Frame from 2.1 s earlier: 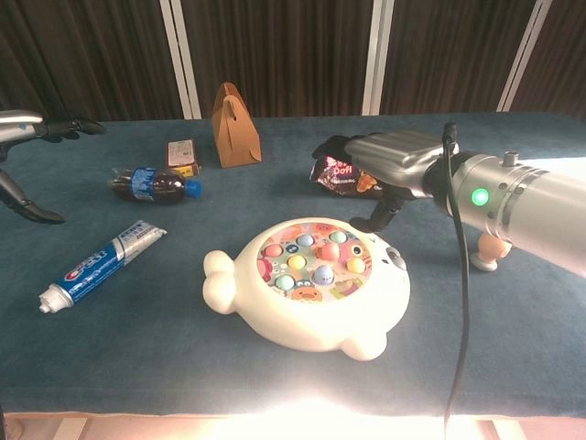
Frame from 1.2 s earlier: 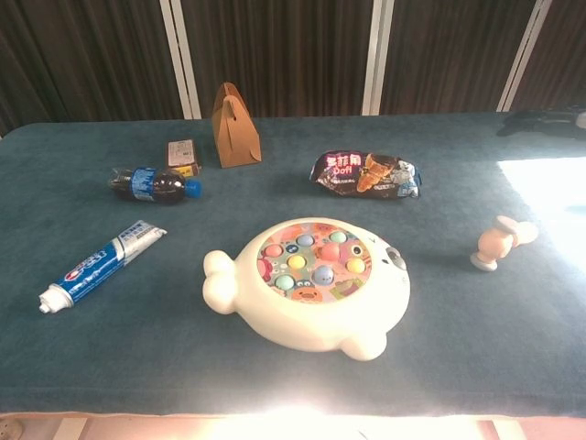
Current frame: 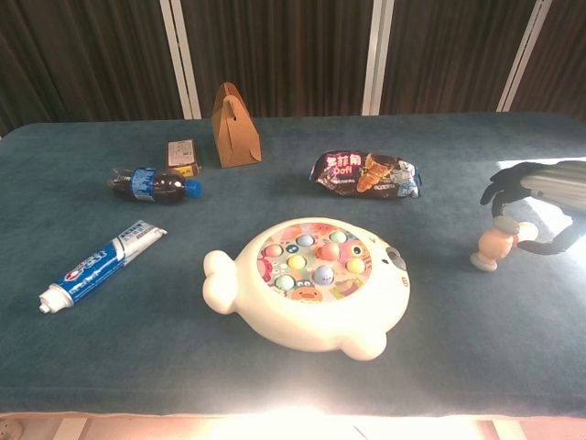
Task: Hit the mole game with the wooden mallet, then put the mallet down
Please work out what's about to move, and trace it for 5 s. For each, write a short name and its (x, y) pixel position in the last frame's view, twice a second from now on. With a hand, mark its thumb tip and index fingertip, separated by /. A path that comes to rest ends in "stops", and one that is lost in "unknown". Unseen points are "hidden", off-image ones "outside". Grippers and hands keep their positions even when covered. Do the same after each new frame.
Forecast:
peach toy mallet with grey ends: (503, 241) (505, 243) (504, 242) (502, 241) (501, 241) (496, 237) (489, 210) (411, 190) (346, 207) (346, 229) (344, 230)
right robot hand: (519, 245)/(497, 217) (515, 248)/(496, 227) (511, 248)/(493, 227) (508, 248)/(489, 225) (503, 250)/(486, 226) (492, 246)/(479, 222) (482, 220)/(471, 193) (406, 200)/(394, 169) (346, 217)/(325, 186) (350, 236)/(323, 205) (348, 237)/(322, 206)

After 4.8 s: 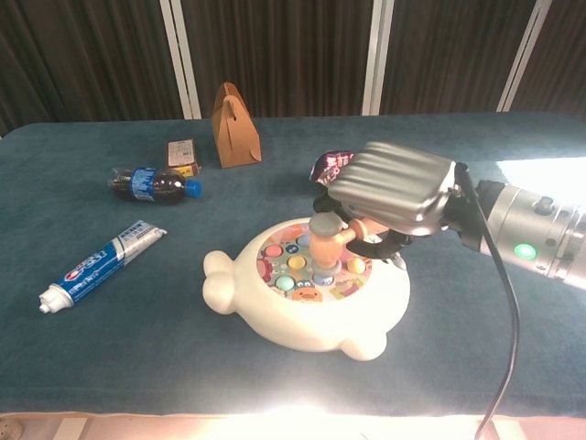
peach toy mallet with grey ends: (343, 238) (346, 213) (352, 210) (366, 208) (449, 187) (490, 225) (498, 234) (501, 237) (507, 237) (511, 238) (516, 239)
right robot hand: (348, 246)/(320, 214) (348, 221)/(325, 190) (355, 220)/(332, 190) (369, 217)/(347, 188) (445, 196)/(434, 165) (488, 234)/(477, 205) (497, 243)/(486, 214) (501, 247)/(489, 217) (507, 248)/(494, 217) (510, 249)/(496, 217) (516, 255)/(500, 220)

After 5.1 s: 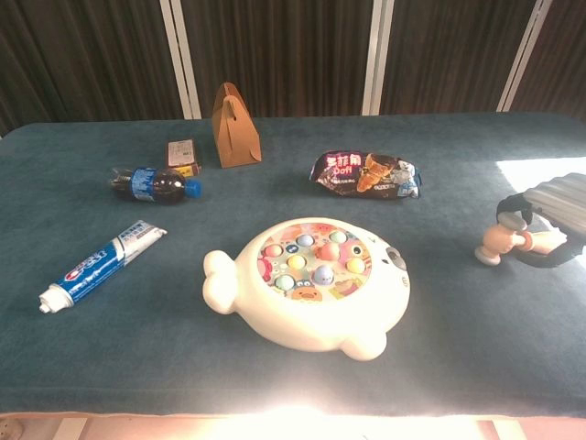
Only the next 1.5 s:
right robot hand: (516, 256)/(501, 220) (522, 255)/(504, 214) (559, 245)/(536, 192) outside

